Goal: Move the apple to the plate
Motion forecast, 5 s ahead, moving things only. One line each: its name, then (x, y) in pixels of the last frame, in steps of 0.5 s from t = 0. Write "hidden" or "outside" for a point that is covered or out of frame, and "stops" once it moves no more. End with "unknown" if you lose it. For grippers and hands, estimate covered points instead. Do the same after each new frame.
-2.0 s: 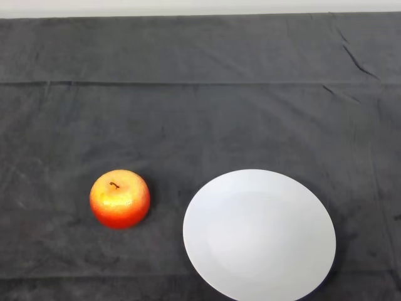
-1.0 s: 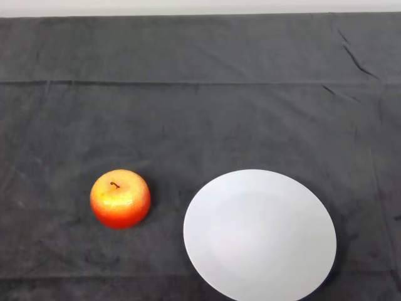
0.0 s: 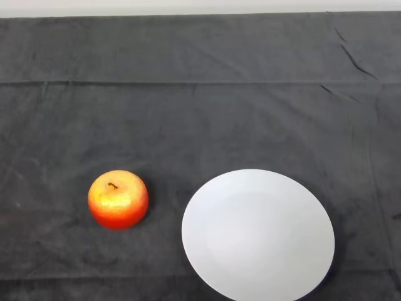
red and yellow apple: (120, 199) (120, 199) (120, 199) (120, 199) (120, 199) (120, 199) (120, 199) (118, 197) (118, 197) (122, 192) (142, 166)
robot's left hand: outside outside outside outside (22, 145) (93, 135) (110, 145) (98, 182) (113, 193) (130, 204) (149, 180)

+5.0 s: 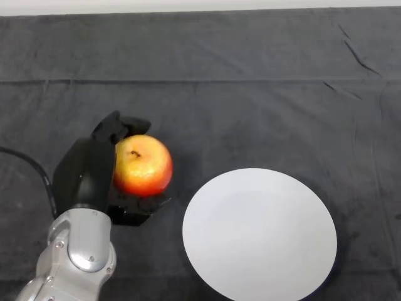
red and yellow apple: (142, 166) (158, 165) (194, 157) (229, 167) (265, 187) (287, 195) (289, 206) stops
robot's left hand: (149, 180) (163, 179) (198, 172) (231, 183) (268, 203) (289, 211) (276, 197) (251, 182) (186, 148) (93, 130) outside

